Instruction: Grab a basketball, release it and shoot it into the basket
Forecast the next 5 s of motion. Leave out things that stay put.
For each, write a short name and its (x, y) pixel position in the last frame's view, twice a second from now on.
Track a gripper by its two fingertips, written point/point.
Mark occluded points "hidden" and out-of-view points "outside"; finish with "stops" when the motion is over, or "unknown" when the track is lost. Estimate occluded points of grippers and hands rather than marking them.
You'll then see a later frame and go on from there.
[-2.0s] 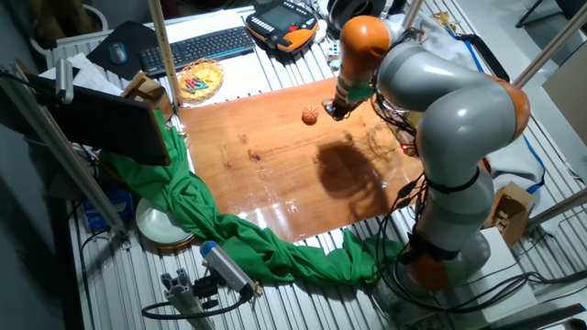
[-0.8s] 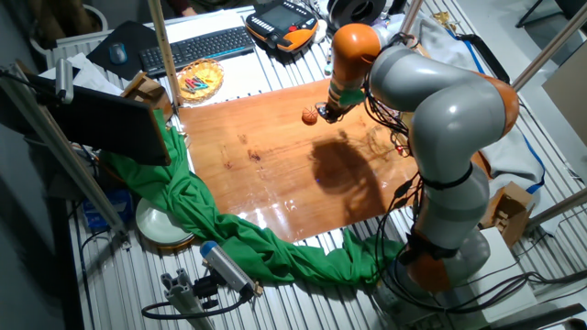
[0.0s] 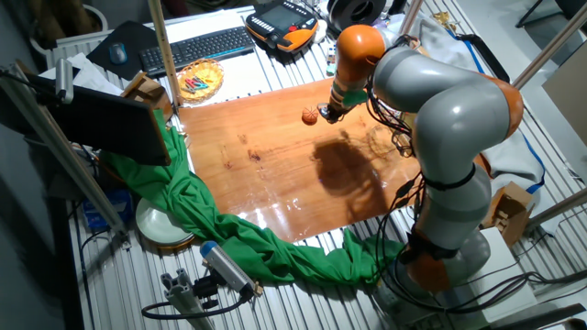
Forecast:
robot gripper: (330, 123)/(335, 121) (329, 123)/(335, 121) (325, 121)/(336, 119) (316, 120)/(334, 115) (308, 118)/(330, 112) (305, 118)/(327, 111) (303, 117)/(325, 111) stops

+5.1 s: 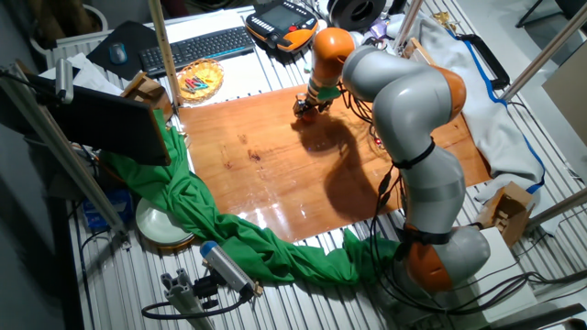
small orange basketball: (310, 115) (309, 115) (310, 114) (314, 111) (318, 107) (325, 104) (335, 101) (341, 99) (341, 99) (345, 97) (355, 91)
robot gripper: (299, 118)/(320, 113) (301, 118)/(318, 114) (302, 117)/(318, 112) (306, 114)/(322, 109) (310, 110)/(327, 106) (317, 107)/(333, 102) (326, 104)/(343, 99) (332, 102)/(349, 97) (333, 102)/(349, 97) (337, 99)/(353, 95) (347, 93)/(363, 90)

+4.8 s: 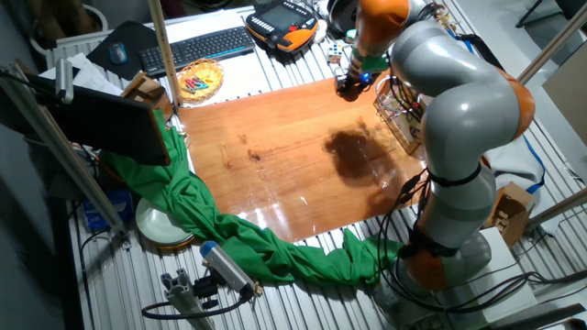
small orange basketball: (350, 93) (362, 88) (366, 87) (369, 86) (373, 85) (380, 84) (392, 83) (395, 85) (397, 86) (397, 86) (395, 92)
robot gripper: (342, 95)/(359, 93) (354, 89)/(371, 87) (357, 88)/(374, 86) (361, 87)/(377, 86) (365, 86)/(381, 85) (371, 84)/(388, 84) (383, 83)/(400, 84) (386, 84)/(403, 86) (389, 85)/(405, 87) stops

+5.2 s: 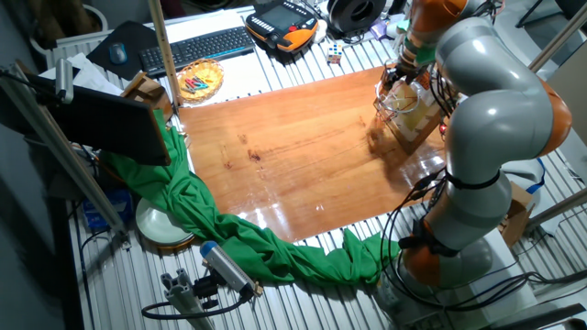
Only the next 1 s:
small orange basketball: (394, 95) (385, 111) (384, 115)

